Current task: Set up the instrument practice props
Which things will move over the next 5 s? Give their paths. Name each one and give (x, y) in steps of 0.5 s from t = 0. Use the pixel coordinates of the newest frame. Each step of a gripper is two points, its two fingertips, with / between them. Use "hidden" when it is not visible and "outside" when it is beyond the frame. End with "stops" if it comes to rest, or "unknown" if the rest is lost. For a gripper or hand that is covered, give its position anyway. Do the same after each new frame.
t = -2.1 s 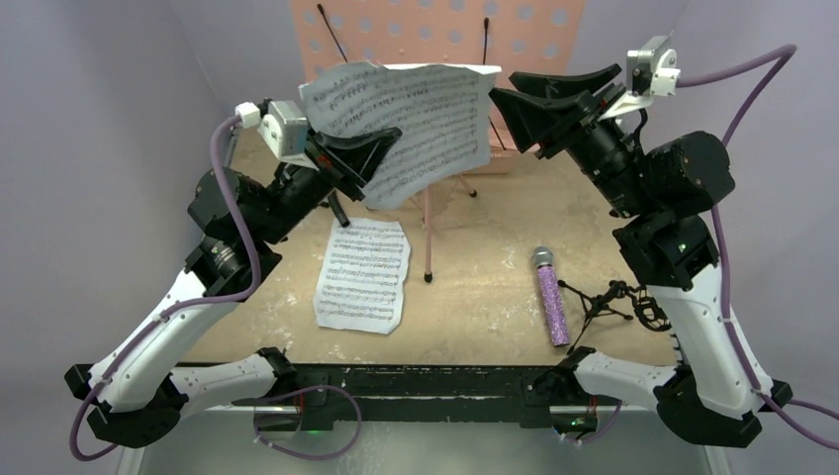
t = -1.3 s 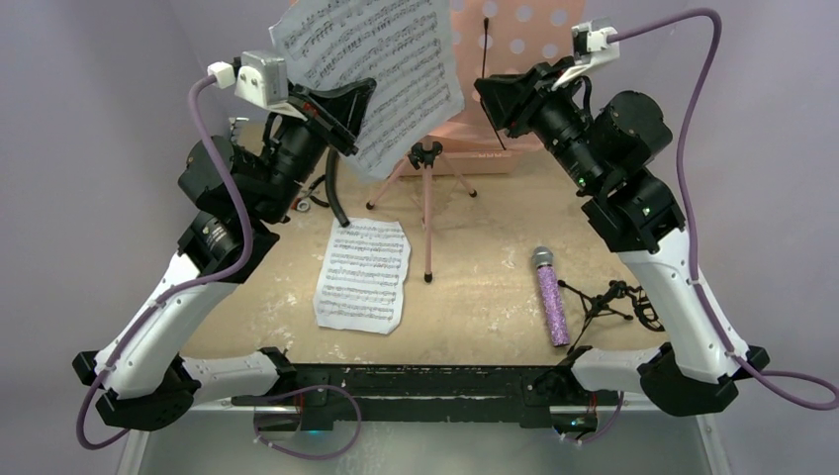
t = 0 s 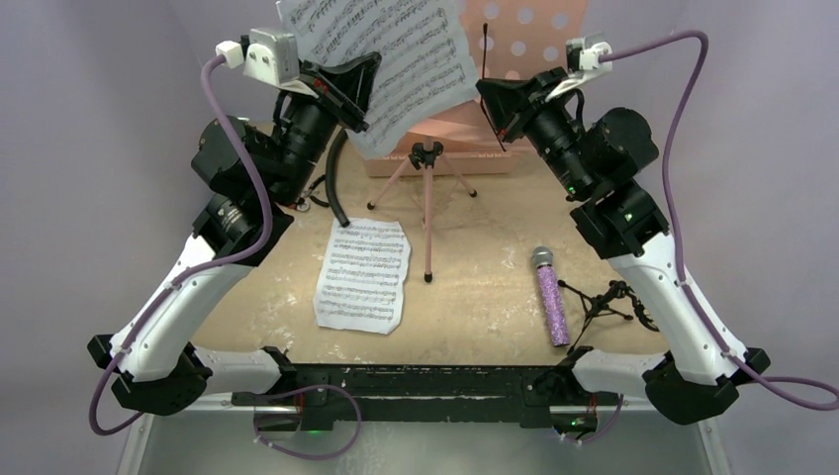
sheet music page: (387, 55) (424, 56) (461, 56) (487, 61) (487, 65) (497, 67) (506, 68) (513, 75) stops
robot's left gripper: (378, 52)/(378, 52) (413, 56)/(413, 56) (448, 53)/(448, 53) (438, 41)/(458, 55) (399, 31)/(419, 39) (427, 40)/(440, 46) (424, 36)/(447, 47) (399, 33)/(440, 51) (378, 62)/(421, 78) (364, 107)/(406, 122) (371, 161)/(407, 182)
robot's right gripper: (482, 78)/(482, 78) (480, 88)/(480, 88) (478, 89)/(478, 89) (478, 89)/(478, 89) (478, 89)/(478, 89) (478, 88)/(478, 88) (478, 88)/(483, 85) (477, 87)/(504, 72) (483, 83)/(521, 68) (483, 90)/(526, 73) (486, 174)/(530, 128)

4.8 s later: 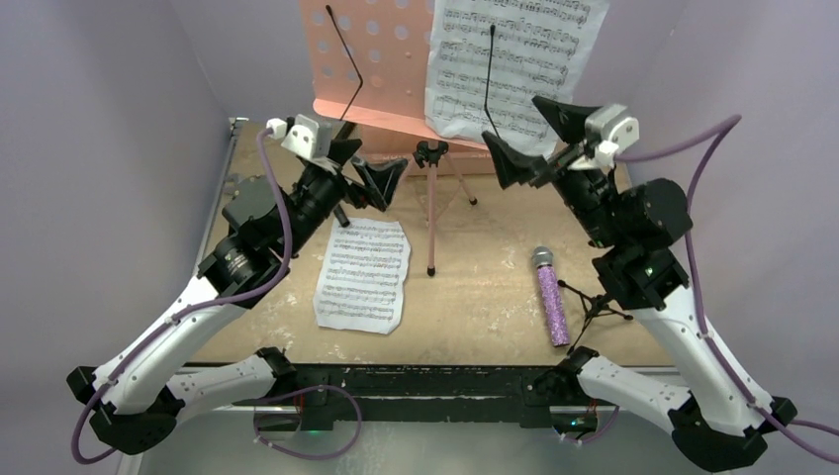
sheet music page: (362, 276) (362, 276) (362, 276) (362, 276) (363, 275) (374, 271) (384, 267) (385, 263) (379, 241) (370, 213) (369, 212)
robot's left gripper: (366, 140)/(404, 158) (368, 194)/(403, 214) (357, 228)/(396, 234) (337, 254)/(371, 247) (302, 286)/(328, 265) (336, 278)/(353, 261) (355, 278)/(363, 269) (359, 268)/(360, 267) (355, 222)/(355, 222) (349, 206)/(349, 206) (349, 216)/(349, 216)
robot's right gripper: (487, 129)/(535, 97) (470, 237)/(498, 180) (456, 272)/(474, 228) (438, 254)/(463, 229) (437, 244)/(466, 225) (438, 247)/(468, 228) (438, 248)/(466, 229) (438, 248)/(466, 229) (440, 244)/(468, 223) (437, 244)/(464, 220) (433, 246)/(457, 219)

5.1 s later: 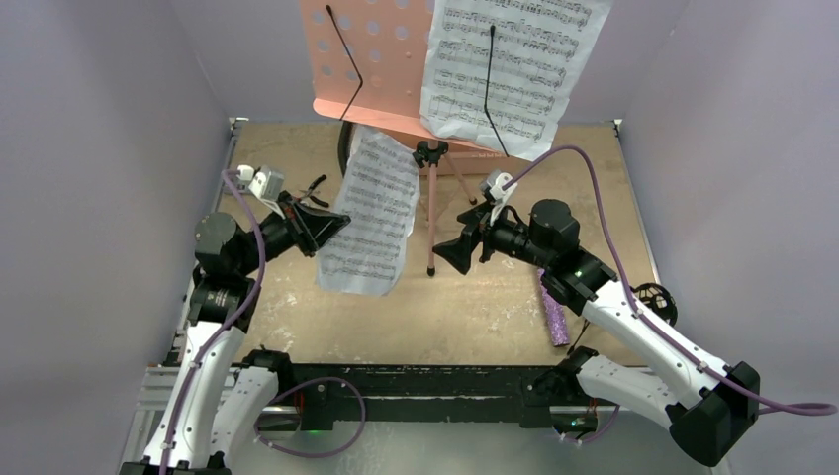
sheet music page: (370, 213) (377, 213) (379, 211) (382, 208) (386, 206) (395, 203) (397, 201) (400, 193) (397, 185) (399, 178) (410, 151)
robot's left gripper: (349, 217)/(349, 217) (347, 221)/(347, 221) (344, 222)/(344, 222) (342, 221)/(342, 221) (342, 221)/(342, 221) (346, 202)/(355, 218) (367, 193)/(370, 203) (380, 186)/(380, 186) (375, 181)/(375, 181) (376, 174)/(377, 185) (357, 168)/(375, 194)
robot's right gripper: (432, 245)/(455, 218) (426, 242)/(446, 212) (413, 245)/(427, 216) (419, 234)/(426, 211) (423, 220)/(423, 220) (434, 223)/(434, 223) (434, 225)/(434, 225) (439, 223)/(447, 203) (434, 214)/(442, 195) (436, 193)/(436, 193) (449, 167)/(449, 167)

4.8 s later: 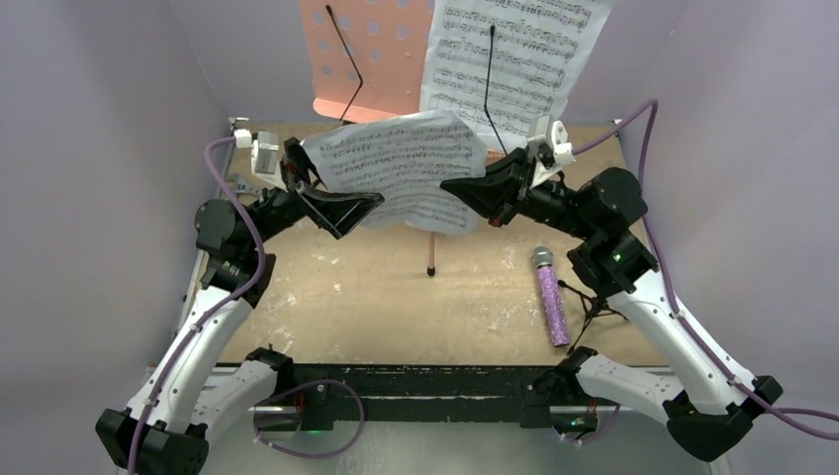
sheet music page: (401, 169) (427, 113) (422, 73) (417, 55) (439, 51) (445, 50) (444, 50) (436, 51) (431, 51) (426, 51) (424, 51)
robot's left gripper: (368, 164)/(380, 195) (337, 183)/(364, 192) (336, 231)/(366, 223) (302, 208)/(327, 188) (265, 101)/(286, 82) (267, 37)/(282, 28) (345, 60)/(353, 54) (356, 70)/(360, 65) stops
robot's right gripper: (442, 180)/(442, 180) (467, 128)/(467, 128) (463, 84)/(463, 84) (454, 49)/(454, 49) (474, 30)/(474, 30) (478, 28)/(478, 28) (476, 29)/(476, 29) (464, 35)/(464, 35) (455, 37)/(455, 37) stops

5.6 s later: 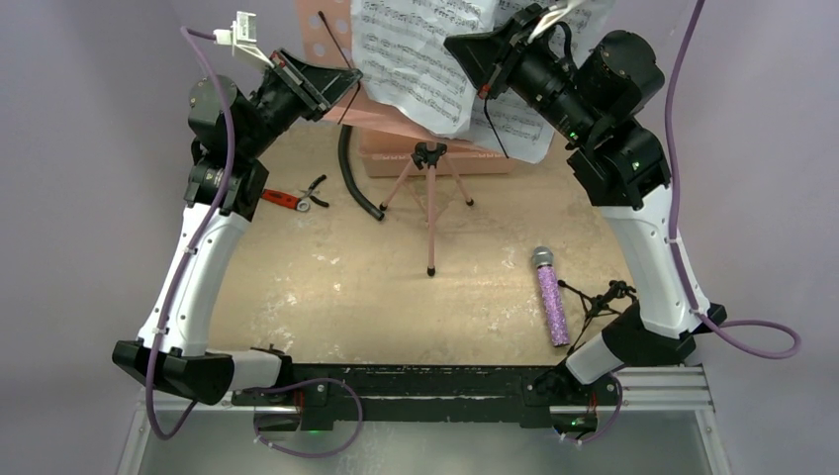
sheet music page: (421, 50) (412, 49) (404, 49) (397, 50) (387, 53) (376, 55) (362, 56) stops
robot's right gripper: (450, 33)/(450, 33) (445, 29)/(445, 29) (440, 30)/(440, 30) (435, 32)/(435, 32) (422, 36)/(422, 36) (411, 38)/(411, 38) (394, 47)/(394, 47) (390, 47)/(394, 45) (393, 46)/(409, 37) (417, 38)/(437, 28) (432, 45)/(456, 31)

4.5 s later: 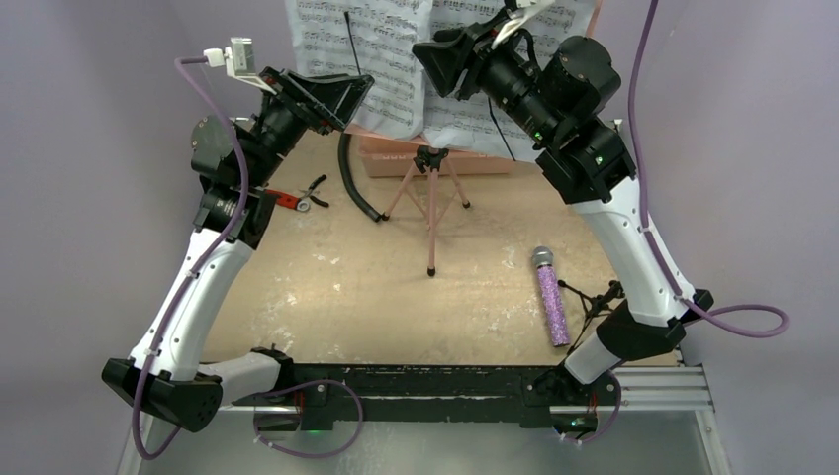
robot's left gripper: (351, 75)/(369, 77) (346, 75)/(367, 76) (337, 75)/(361, 76) (313, 97)/(344, 102) (286, 161)/(322, 159) (299, 194)/(335, 187) (310, 193)/(345, 185) (348, 210)/(377, 214) (409, 253)/(429, 277) (480, 264)/(494, 298) (554, 269)/(562, 303)
robot's right gripper: (418, 38)/(438, 28) (432, 47)/(458, 32) (437, 71)/(471, 43) (419, 185)/(438, 126) (428, 256)/(436, 201) (450, 264)/(474, 226) (480, 232)/(519, 231) (514, 219)/(553, 230) (520, 208)/(555, 225) (536, 196)/(567, 217) (543, 167)/(574, 191)

